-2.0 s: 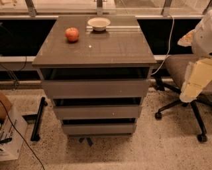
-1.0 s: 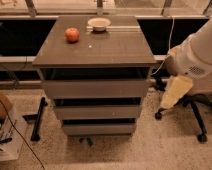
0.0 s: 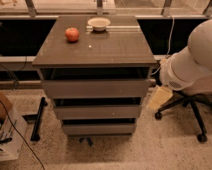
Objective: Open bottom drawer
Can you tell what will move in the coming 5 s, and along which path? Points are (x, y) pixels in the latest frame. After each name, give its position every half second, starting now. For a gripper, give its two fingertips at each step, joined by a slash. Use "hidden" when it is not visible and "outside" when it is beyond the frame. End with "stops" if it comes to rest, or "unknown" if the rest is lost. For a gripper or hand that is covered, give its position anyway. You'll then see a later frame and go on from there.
robot gripper with yellow fingers: (148, 109)/(161, 62) (141, 117)/(153, 75) (136, 124)/(147, 84) (134, 128)/(143, 90) (133, 130)/(139, 94) (131, 134)/(138, 99) (130, 137)/(136, 105) (130, 140)/(135, 109) (131, 140)/(135, 112) (130, 141)/(134, 113) (127, 142)/(130, 114)

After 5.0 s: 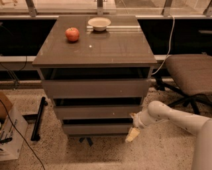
robot gripper with yellow fingers: (127, 142)/(130, 114) (126, 143)/(130, 117) (125, 145)/(130, 120) (123, 143)/(128, 120) (121, 140)/(126, 120) (118, 139)/(123, 120) (116, 139)/(122, 121) (116, 138)/(122, 122) (116, 136)/(123, 123) (116, 136)/(121, 125) (116, 136)/(120, 127)

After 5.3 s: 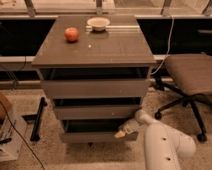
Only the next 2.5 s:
gray wooden drawer: (99, 132) (99, 133) (99, 134) (99, 136) (99, 138) (99, 140)
robot gripper with yellow fingers: (116, 136)/(119, 129) (115, 142)/(121, 130) (116, 144)/(121, 133) (117, 146)/(121, 137) (117, 150)/(122, 140) (117, 154)/(123, 143)

